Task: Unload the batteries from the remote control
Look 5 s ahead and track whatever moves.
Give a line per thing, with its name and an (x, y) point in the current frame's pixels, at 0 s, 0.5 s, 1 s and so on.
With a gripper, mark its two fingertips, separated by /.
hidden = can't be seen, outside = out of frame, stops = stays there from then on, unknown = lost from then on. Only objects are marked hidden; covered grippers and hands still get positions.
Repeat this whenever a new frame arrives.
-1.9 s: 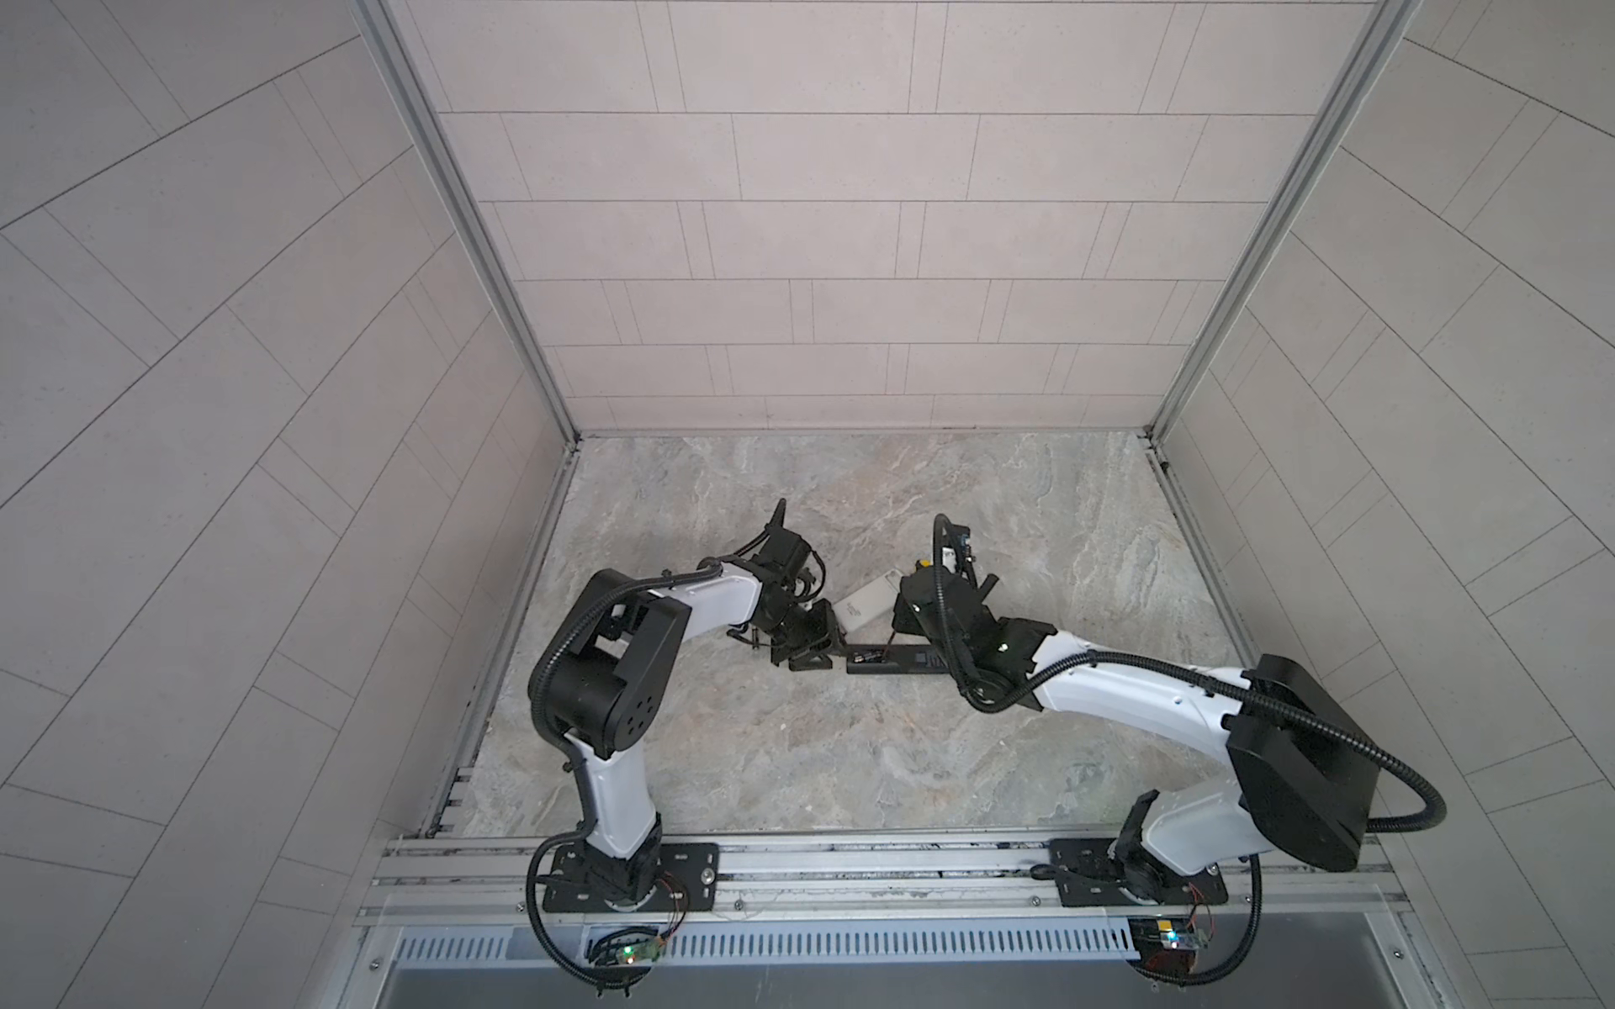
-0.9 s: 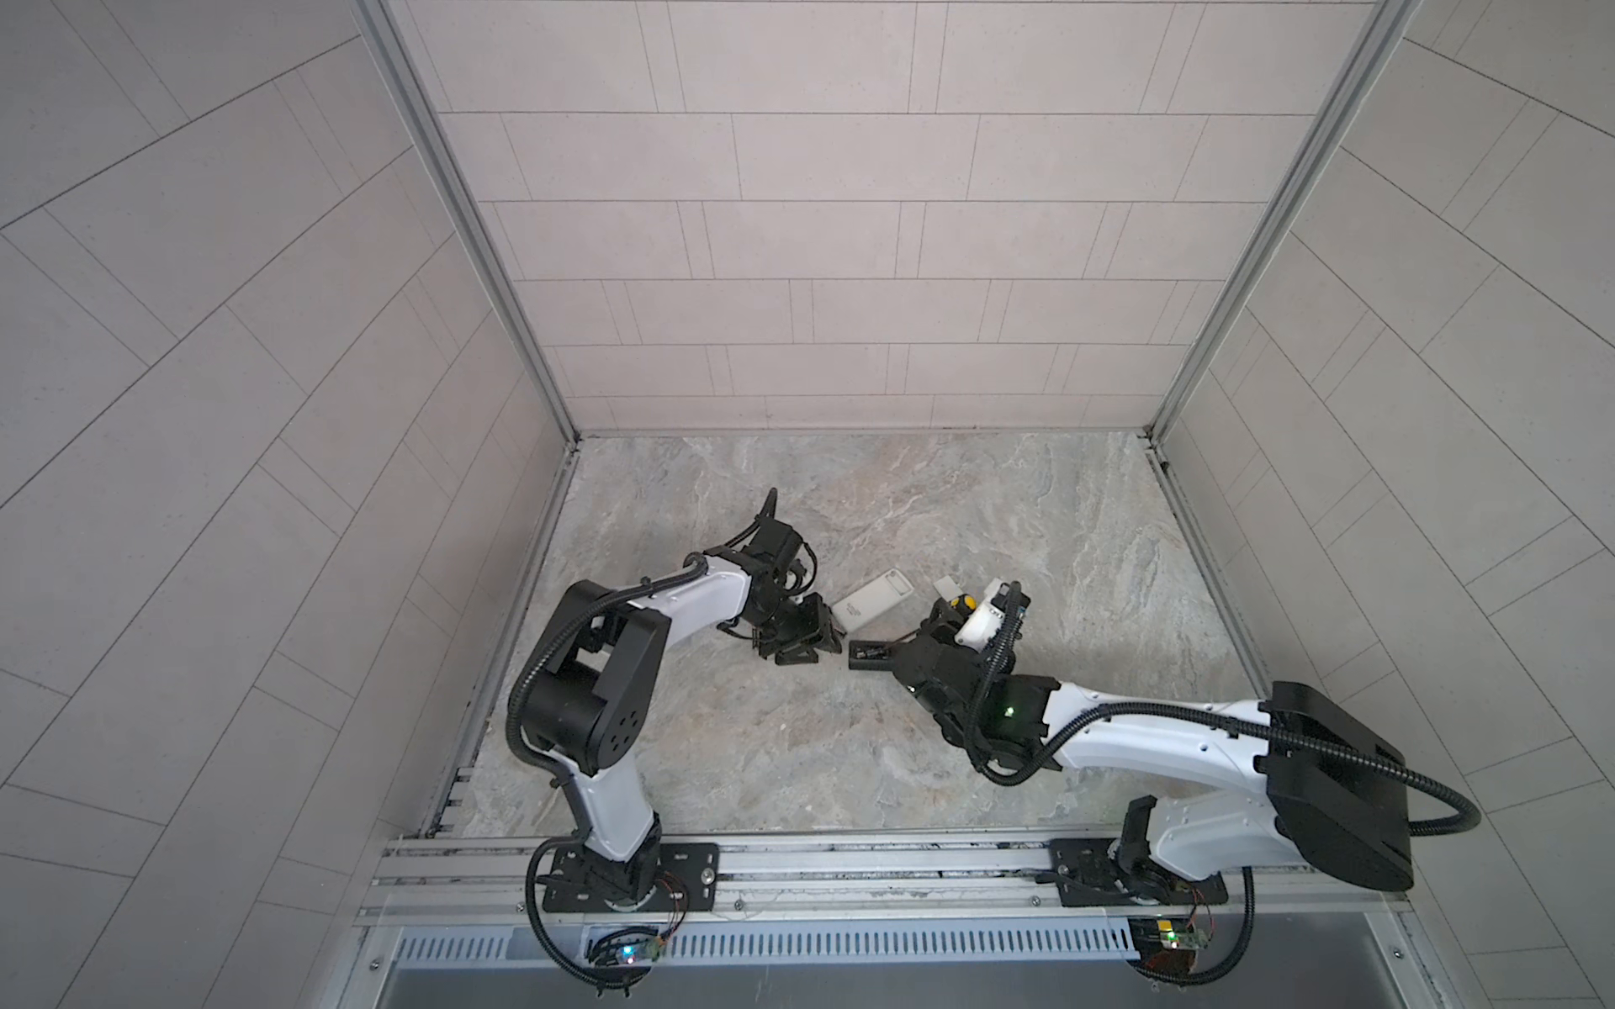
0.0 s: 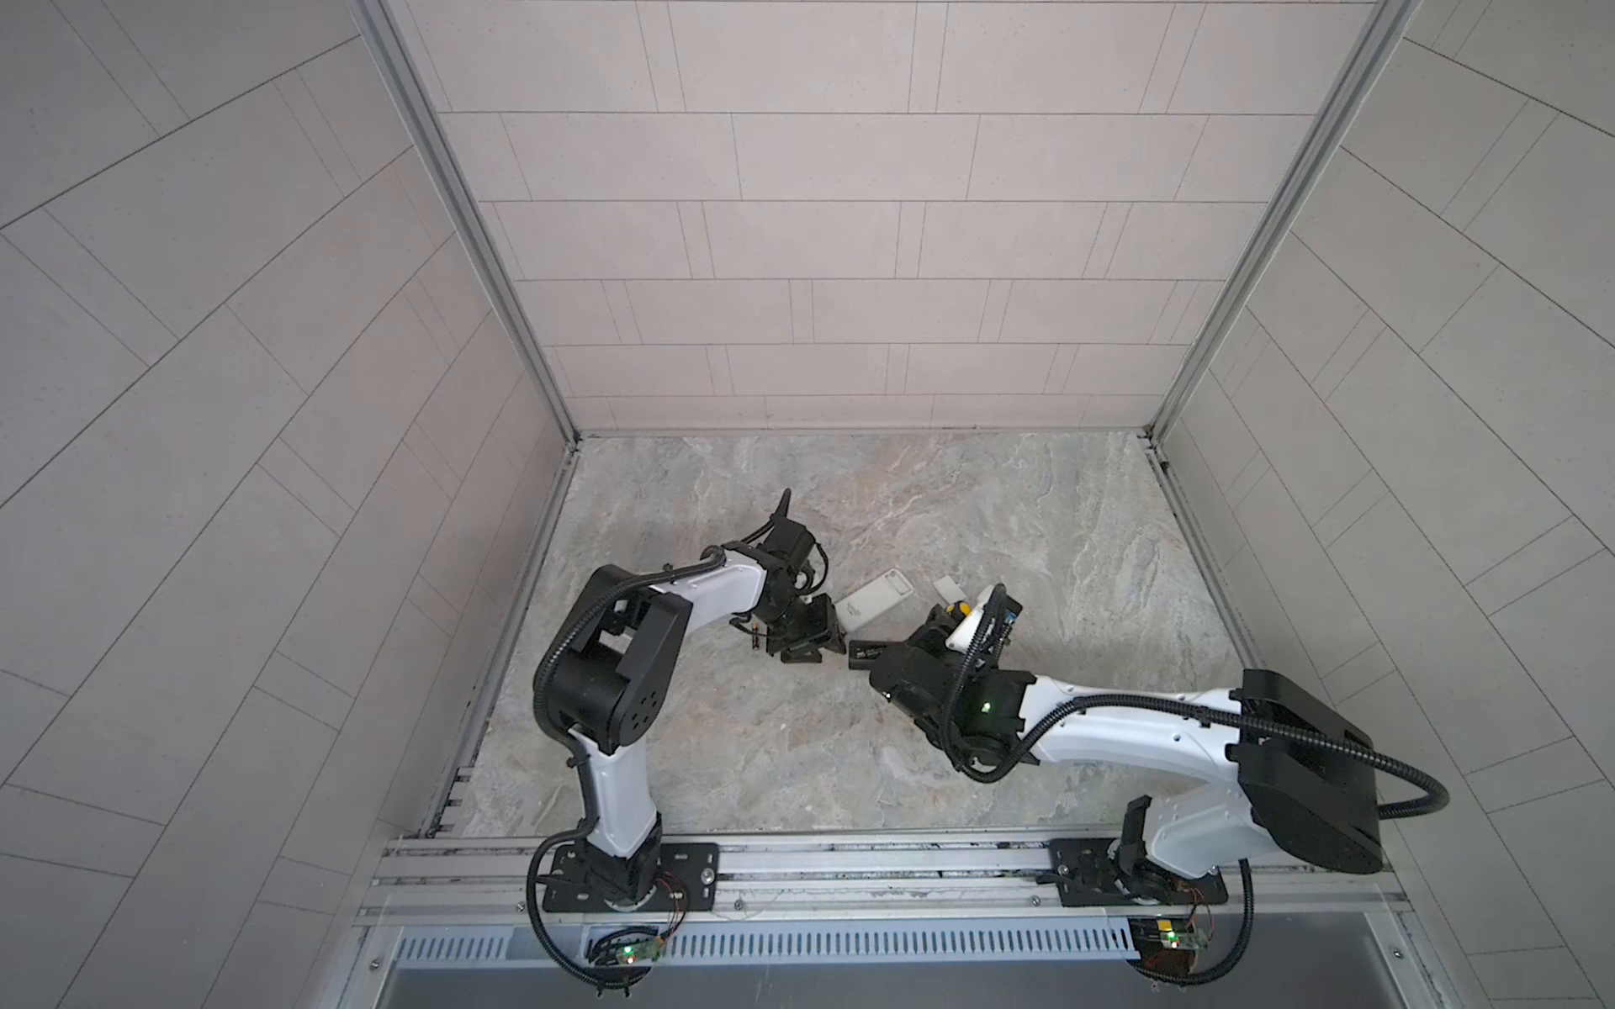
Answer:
black and yellow screwdriver: (924, 628) (918, 641) (924, 644) (929, 645) (930, 640) (928, 635) (936, 633) (1016, 595) (1111, 594) (1100, 600) (1098, 600)
left gripper: (823, 658)/(845, 646) (838, 668)/(853, 653) (827, 671)/(843, 658) (817, 674)/(835, 661) (815, 672)/(836, 660) (813, 657)/(837, 647) (805, 651)/(835, 641) (857, 641)/(877, 631) (927, 663)/(956, 653) (941, 671)/(966, 662) (943, 671)/(962, 655)
right gripper: (931, 613)/(946, 628) (929, 626)/(941, 643) (934, 630)/(945, 647) (940, 632)/(950, 650) (943, 625)/(953, 645) (940, 621)/(950, 640) (946, 621)/(958, 638) (1020, 574)/(1035, 590) (1101, 579)/(1116, 599) stops

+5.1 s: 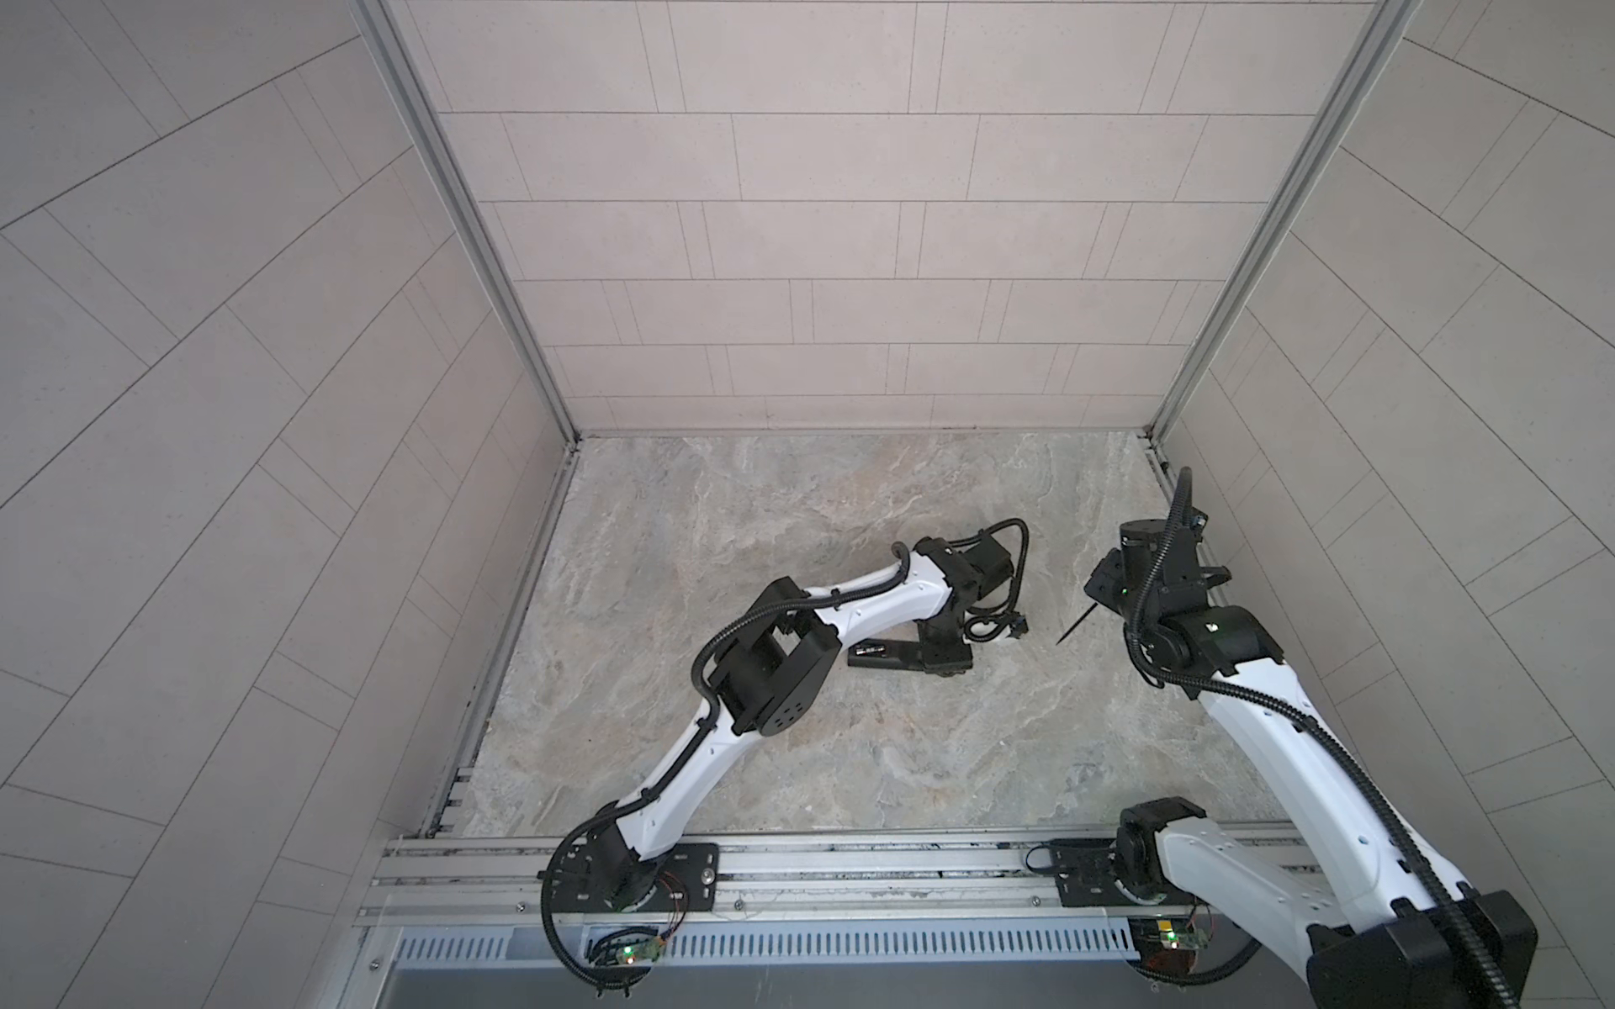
black remote control: (906, 656) (919, 643) (938, 612) (935, 587) (929, 576) (922, 565) (923, 553) stops
black and yellow screwdriver: (1098, 600) (1091, 605) (1057, 603) (999, 597) (977, 578) (968, 557) stops
small battery: (871, 651) (883, 647) (908, 629) (916, 614) (917, 606) (918, 595) (923, 585) stops
left gripper: (944, 671)/(961, 653) (955, 654)/(959, 629) (967, 609)/(955, 588) (959, 571)/(938, 558) (950, 555)/(925, 547) (938, 542)/(911, 539) (936, 533)/(908, 533) (934, 529)/(906, 530) stops
right gripper: (1093, 585)/(1110, 603) (1088, 588)/(1105, 606) (1060, 587)/(1073, 607) (1002, 581)/(1016, 600) (977, 563)/(992, 581) (970, 544)/(983, 561) stops

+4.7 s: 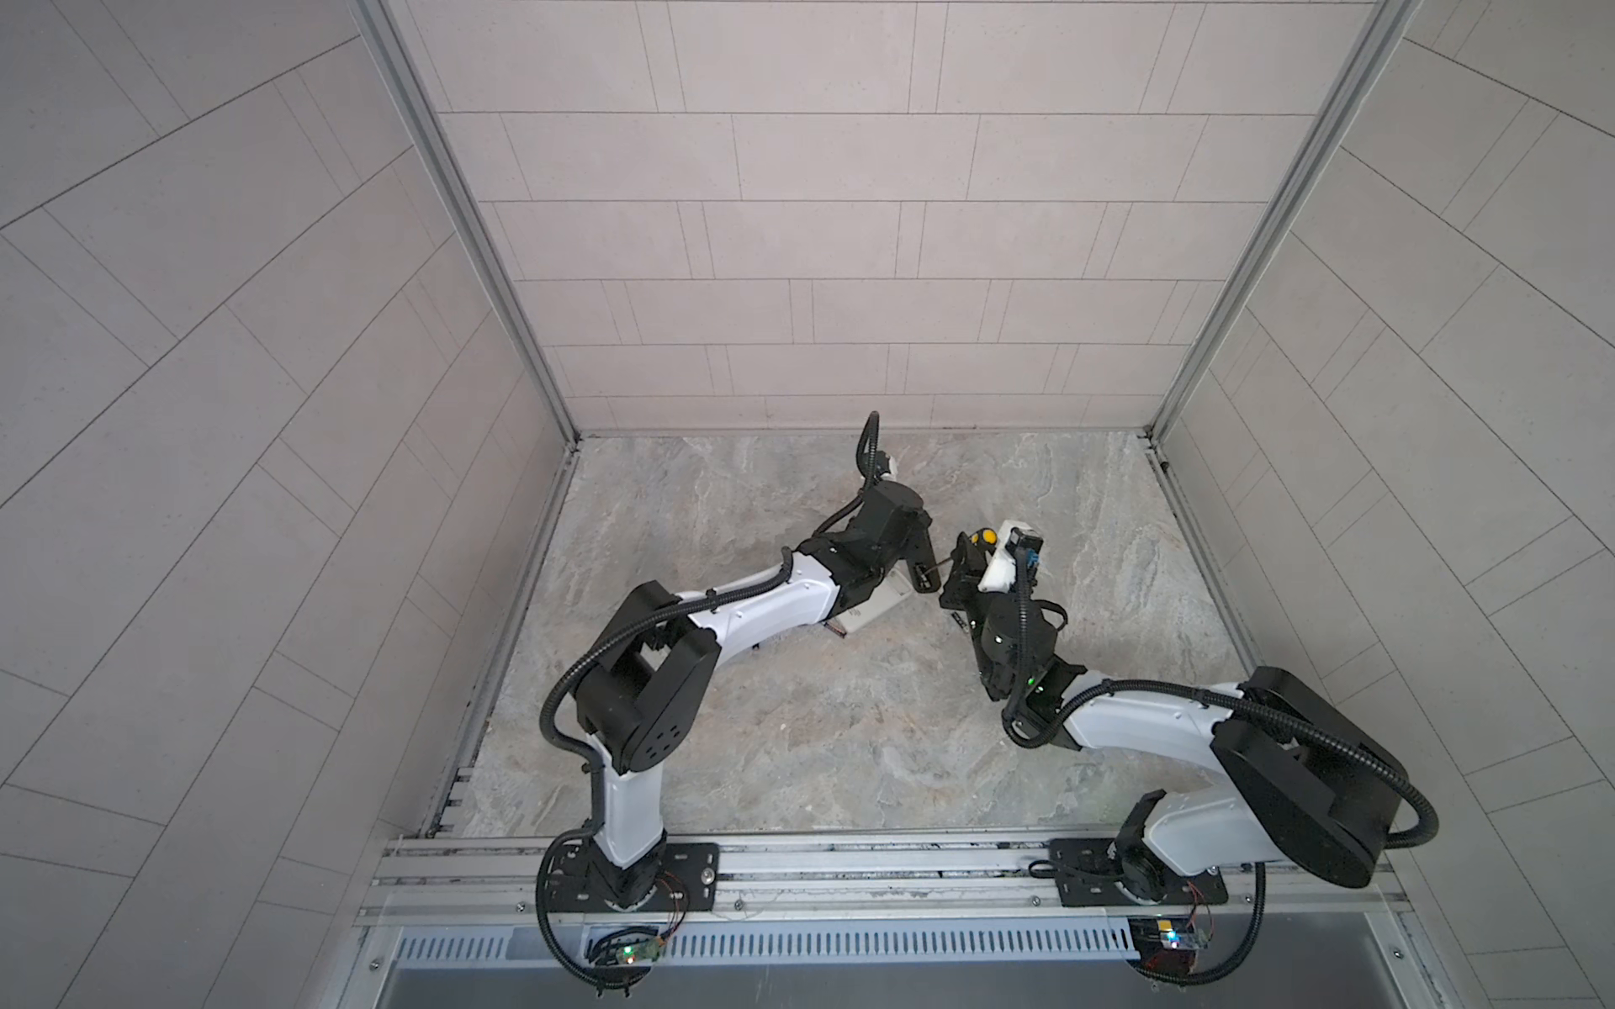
black remote control: (918, 542) (918, 542) (918, 542) (929, 542) (931, 547) (913, 532) (873, 529) (745, 577) (674, 626) (684, 656) (689, 656)
black and yellow screwdriver: (956, 552) (956, 552) (956, 552) (964, 555) (972, 555) (988, 556) (1003, 563) (1010, 591) (1009, 621) (1000, 644) (997, 648)
small battery: (924, 575) (925, 575) (926, 575) (941, 565) (946, 565) (935, 607) (925, 644) (923, 661) stops
left gripper: (929, 522)/(903, 527) (926, 521)/(902, 528) (924, 520)/(901, 530) (929, 522)/(908, 537) (934, 530)/(913, 547) (918, 512)/(895, 525) (880, 504)/(855, 514) (751, 541)/(724, 549) (681, 581)/(652, 587) (696, 607)/(663, 613) (702, 600)/(665, 609)
right gripper: (961, 537)/(974, 555) (961, 537)/(974, 555) (961, 537)/(974, 555) (966, 537)/(979, 555) (974, 537)/(987, 555) (994, 539)/(1006, 556) (1011, 545)/(1024, 562) (1020, 568)/(1034, 584) (1020, 595)/(1035, 610) (1010, 614)/(1027, 628) (1010, 603)/(1030, 616)

